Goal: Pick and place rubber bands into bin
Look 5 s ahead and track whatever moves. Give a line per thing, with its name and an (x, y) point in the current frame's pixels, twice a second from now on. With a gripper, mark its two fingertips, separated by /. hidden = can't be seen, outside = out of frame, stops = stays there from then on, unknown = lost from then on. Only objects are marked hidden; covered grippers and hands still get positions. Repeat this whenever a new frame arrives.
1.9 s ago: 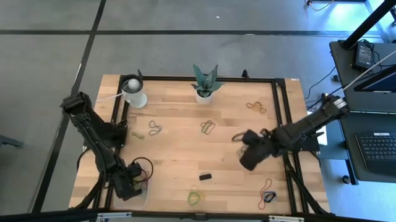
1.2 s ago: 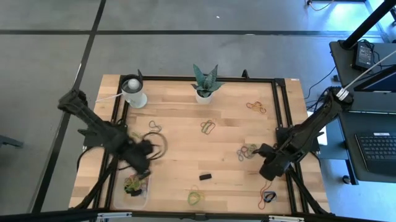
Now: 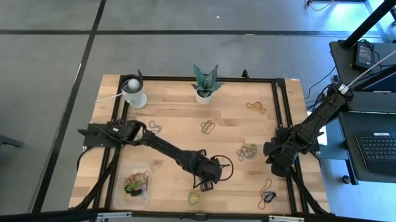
robot's left gripper: (208, 169)/(209, 176) (201, 180)/(201, 181) (184, 178)/(184, 179) (147, 184)/(147, 184) (137, 180)/(137, 180) (139, 174)/(139, 176) (138, 171)/(138, 177) (158, 148)/(159, 151) (177, 135)/(178, 137) (184, 138)/(185, 140) (185, 138)/(185, 140)
robot's right gripper: (267, 164)/(267, 164) (266, 163)/(266, 163) (264, 162)/(264, 162) (258, 161)/(258, 161) (250, 159)/(250, 159) (246, 158)/(246, 158) (245, 157)/(245, 157) (255, 145)/(255, 145) (258, 144)/(259, 140) (253, 148)/(254, 144) (255, 146)/(256, 146)

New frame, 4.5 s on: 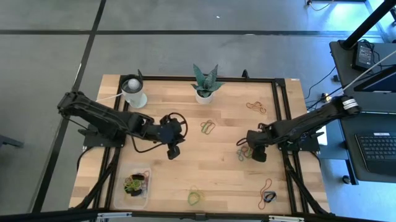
red rubber band: (247, 152) (247, 152) (246, 149) (246, 148) (246, 148) (246, 149) (246, 149) (246, 149) hidden (246, 148) (247, 138)
robot's left gripper: (184, 138)/(185, 140) (185, 138)/(185, 140) (187, 137)/(188, 140) (188, 138)/(188, 140) (188, 138)/(188, 140) (188, 137)/(188, 139) (188, 135)/(188, 138) (188, 134)/(189, 136) (188, 133)/(189, 135) (189, 133)/(190, 135) (191, 128)/(193, 130)
robot's right gripper: (253, 148)/(254, 144) (255, 146)/(256, 146) (252, 141)/(252, 140) (252, 142)/(252, 142) (251, 145)/(251, 145) (256, 149)/(256, 146) (251, 144)/(252, 140) (245, 143)/(246, 139) (246, 143)/(247, 141) (249, 142)/(249, 141) (249, 133)/(249, 133)

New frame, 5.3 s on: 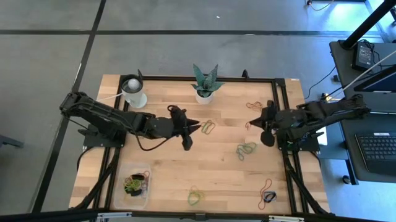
red rubber band: (248, 126) (243, 129) (241, 132) (241, 133) (240, 134) hidden hidden hidden hidden (134, 196) (134, 196)
robot's left gripper: (200, 123)/(201, 126) (227, 119)/(231, 130) (245, 119)/(249, 131) (247, 128)/(247, 128) (235, 125)/(235, 125) (181, 148)/(181, 148) (146, 179)/(146, 179) (139, 190)/(139, 191) (133, 181)/(136, 185) (158, 152)/(159, 153) (178, 136)/(178, 136)
robot's right gripper: (250, 124)/(250, 124) (244, 121)/(244, 121) (241, 124)/(241, 124) (241, 124)/(241, 124) (243, 127)/(244, 122) (243, 127)/(245, 123) (237, 128)/(239, 124) (232, 129)/(234, 125) (233, 130)/(234, 125) (253, 154)/(253, 154) (273, 186)/(274, 186)

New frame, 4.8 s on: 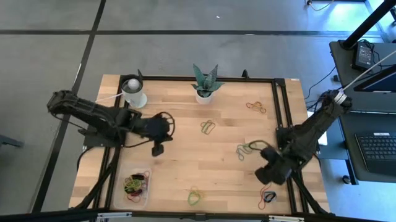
light blue rubber band: (269, 196) hidden hidden hidden hidden hidden (238, 135) (228, 128) (227, 130) (227, 131) (210, 141)
robot's left gripper: (172, 140)/(172, 140) (182, 136)/(182, 136) (186, 140)/(186, 140) (186, 140)/(186, 140) (187, 139)/(187, 139) (199, 133)/(199, 136) (211, 117)/(211, 129) (234, 124)/(234, 137) (236, 130)/(236, 137) (236, 136)/(236, 136) (218, 139)/(218, 139)
robot's right gripper: (267, 174)/(267, 174) (273, 194)/(275, 192) (264, 198)/(267, 194) (265, 200)/(268, 197) (266, 192)/(266, 192) (257, 159)/(257, 159) (234, 137)/(234, 137) (228, 134)/(228, 134) (230, 138)/(230, 138) (230, 140)/(230, 137) (237, 129)/(236, 121)

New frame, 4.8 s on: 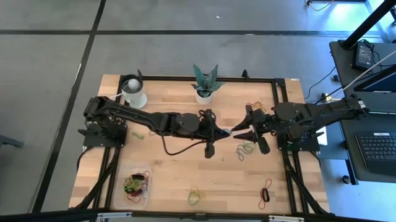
light blue rubber band: (226, 132) (184, 154) hidden hidden (143, 187) (143, 187) (143, 187) (143, 187) (143, 187) (143, 187) hidden
robot's left gripper: (230, 135)/(230, 135) (185, 157)/(185, 158) (143, 185)/(143, 185) (132, 187)/(136, 190) (131, 153)/(133, 158) (132, 131)/(134, 137) (137, 129)/(138, 137) (133, 133)/(134, 140) (130, 140)/(130, 140) (140, 140)/(140, 140) (139, 177)/(139, 177)
robot's right gripper: (234, 138)/(232, 132) (240, 131)/(240, 124) (232, 135)/(233, 127) (227, 136)/(228, 129) (221, 142)/(224, 138) (224, 162)/(224, 162) (221, 160)/(221, 160) (220, 160)/(220, 159) (220, 160)/(221, 159) (225, 165)/(225, 165) (232, 164)/(232, 164)

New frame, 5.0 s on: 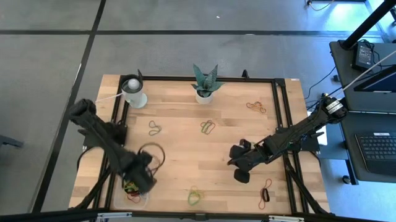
orange rubber band: (256, 107) (256, 107) (256, 107) (256, 107) (256, 107) (256, 107) (256, 107) (256, 107) (256, 107) (255, 107) (238, 110)
robot's left gripper: (139, 177)/(139, 177) (134, 195)/(137, 196) (137, 192)/(142, 194) (169, 160)/(170, 161) (193, 134)/(193, 134) (190, 132)/(190, 132) (184, 123)/(184, 123) (182, 105)/(182, 105) (182, 102)/(182, 102) (183, 103)/(183, 104) (189, 110)/(189, 118)
robot's right gripper: (232, 164)/(232, 164) (232, 165)/(232, 165) (234, 167)/(234, 167) (229, 167)/(229, 167) (229, 151)/(229, 151) (250, 119)/(250, 118) (252, 107)/(256, 104) (254, 108)/(260, 105) (255, 109)/(255, 108) (260, 109)/(260, 109) (241, 109)/(241, 109)

